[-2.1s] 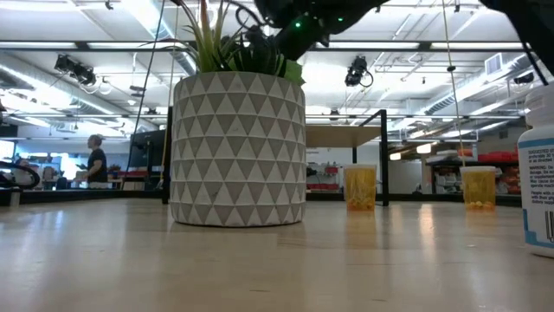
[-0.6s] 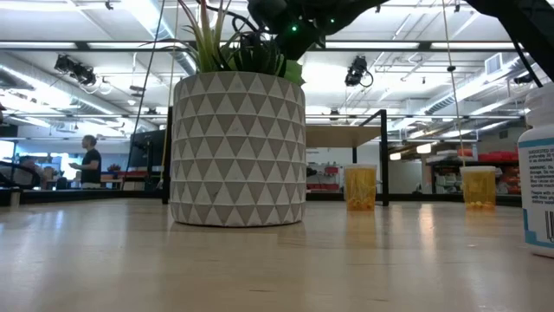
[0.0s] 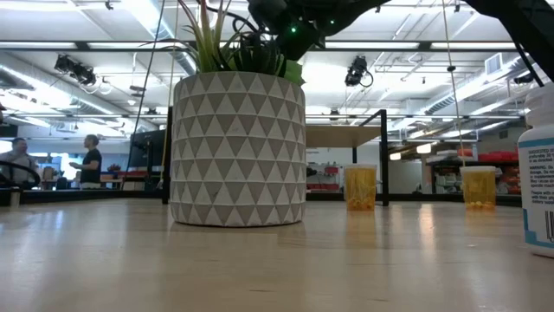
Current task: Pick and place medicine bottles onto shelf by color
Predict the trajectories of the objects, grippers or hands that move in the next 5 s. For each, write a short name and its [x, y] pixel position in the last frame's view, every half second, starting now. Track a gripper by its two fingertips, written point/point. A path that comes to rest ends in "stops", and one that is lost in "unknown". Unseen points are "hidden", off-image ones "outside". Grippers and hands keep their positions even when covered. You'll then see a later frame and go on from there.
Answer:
robot's left gripper: outside outside outside outside outside [187, 39]/[192, 27] [196, 90]/[212, 79] [204, 91]/[219, 85] [202, 130]/[226, 123] [213, 152]/[243, 143] [212, 157]/[244, 149]
robot's right gripper: [226, 102]/[249, 114] [233, 108]/[256, 119] [227, 102]/[251, 114] [220, 94]/[243, 108] [235, 110]/[258, 123] [330, 77]/[352, 87] [382, 20]/[407, 32] outside/[419, 10] outside/[436, 1] outside/[434, 6] outside/[433, 6]

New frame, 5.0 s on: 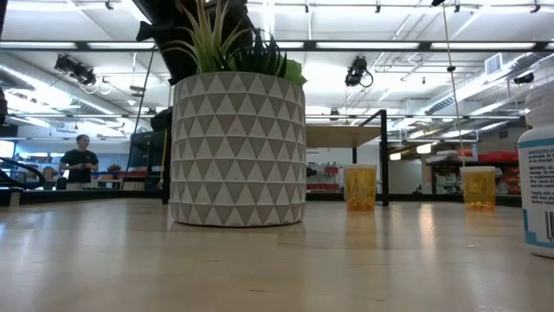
robot's left gripper: [212, 157]/[244, 149] [204, 167]/[246, 158] [213, 164]/[254, 152] [229, 101]/[260, 73] [210, 43]/[229, 10] [179, 26]/outside [167, 25]/outside [162, 25]/outside [161, 26]/outside [159, 29]/outside [155, 31]/outside
robot's right gripper: outside/[433, 6] outside/[433, 6] outside/[432, 6] [376, 28]/[384, 49] [278, 72]/[302, 101] [269, 128]/[300, 149] [260, 150]/[289, 170] [259, 156]/[288, 173] [261, 156]/[290, 166] [263, 156]/[292, 167] [262, 160]/[290, 170]

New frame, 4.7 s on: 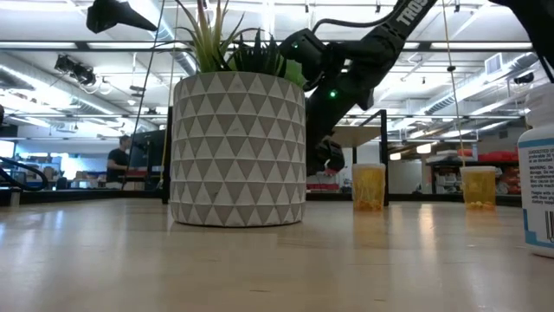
robot's left gripper: [158, 30]/outside [154, 33]/[164, 1] [154, 33]/[164, 1] [154, 33]/[164, 1] [154, 33]/[163, 1] [154, 33]/[163, 2] [152, 35]/[161, 4] [151, 36]/[160, 5] [151, 37]/[160, 6] [147, 40]/[156, 10] [141, 43]/[150, 12]
robot's right gripper: [259, 162]/[287, 173] [262, 162]/[290, 172] [265, 168]/[293, 178] [250, 178]/[279, 191] [240, 154]/[266, 170] [259, 158]/[286, 168] [264, 169]/[292, 178] [252, 178]/[281, 192] [252, 152]/[281, 167] [263, 154]/[294, 166] [259, 160]/[289, 170]

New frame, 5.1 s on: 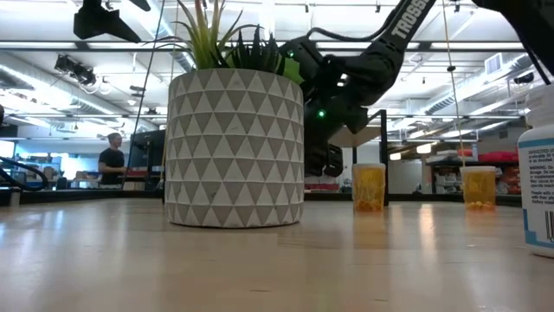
amber pill bottle with white cap: [369, 188] [369, 188] [369, 188] [369, 188] [369, 188] [369, 188] [369, 188] [369, 188] [361, 174] [342, 138] [323, 103]
robot's left gripper: [141, 43]/[149, 12] [141, 43]/[149, 13] [143, 44]/[152, 15] [147, 44]/[154, 17] [178, 63]/[179, 39] [185, 57]/[189, 38] [184, 55]/[188, 37] [183, 56]/[186, 39] [183, 56]/[186, 39] [182, 55]/[185, 38] [181, 43]/[183, 25]
robot's right gripper: [259, 163]/[288, 172] [258, 175]/[287, 183] [255, 123]/[283, 137] [285, 98]/[302, 115] [329, 107]/[342, 127] [358, 134]/[374, 148] [355, 165]/[373, 174] [361, 171]/[377, 178] [356, 163]/[370, 171] [306, 68]/[318, 83] [299, 60]/[312, 74]

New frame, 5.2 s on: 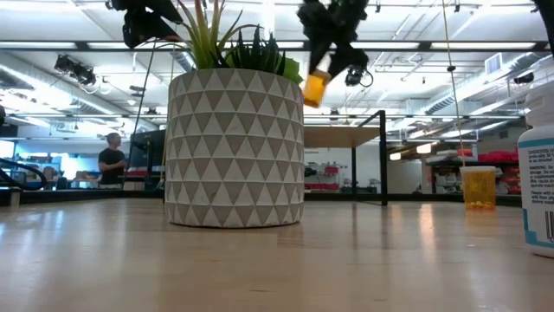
amber pill bottle with white cap: [316, 88] [339, 101] [342, 101] [346, 111] [344, 114] [342, 118] [344, 120] [340, 122] stops
robot's left gripper: [180, 42]/[182, 25] [182, 40]/[184, 23] [184, 39]/[187, 21] [187, 36]/[191, 18] [187, 36]/[191, 17] [187, 36]/[191, 18] [187, 36]/[191, 18] [187, 36]/[191, 17] [186, 35]/[190, 15] [190, 43]/[193, 25] [224, 84]/[220, 72]
robot's right gripper: [312, 75]/[326, 85] [340, 100]/[353, 105] [324, 83]/[336, 90] [339, 94]/[351, 99] [332, 107]/[344, 112] [335, 111]/[348, 115] [337, 112]/[350, 117] [331, 116]/[344, 122] [329, 116]/[346, 123] [329, 99]/[347, 108] [337, 60]/[355, 73]

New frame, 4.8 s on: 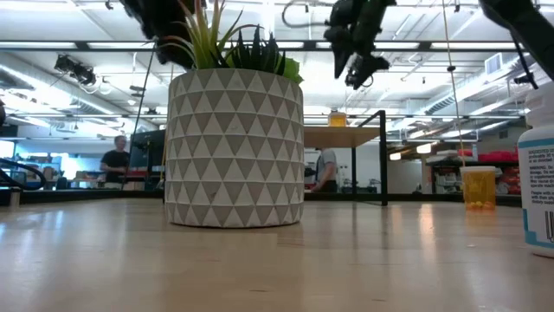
robot's left gripper: [202, 73]/[202, 60] [227, 102]/[220, 86] [219, 140]/[205, 132] [233, 157]/[212, 155] [241, 187]/[228, 189] [248, 191]/[236, 194] [248, 191]/[236, 195] [242, 205]/[230, 209] [243, 204]/[234, 206] [230, 171]/[225, 169] [229, 96]/[225, 88]
robot's right gripper: [335, 78]/[353, 89] [343, 31]/[363, 46] [346, 15]/[368, 30] [344, 11]/[367, 26] [342, 4]/[365, 21] [342, 4]/[365, 21] [342, 4]/[365, 21] [341, 4]/[365, 21] [341, 3]/[364, 20] outside/[363, 15] outside

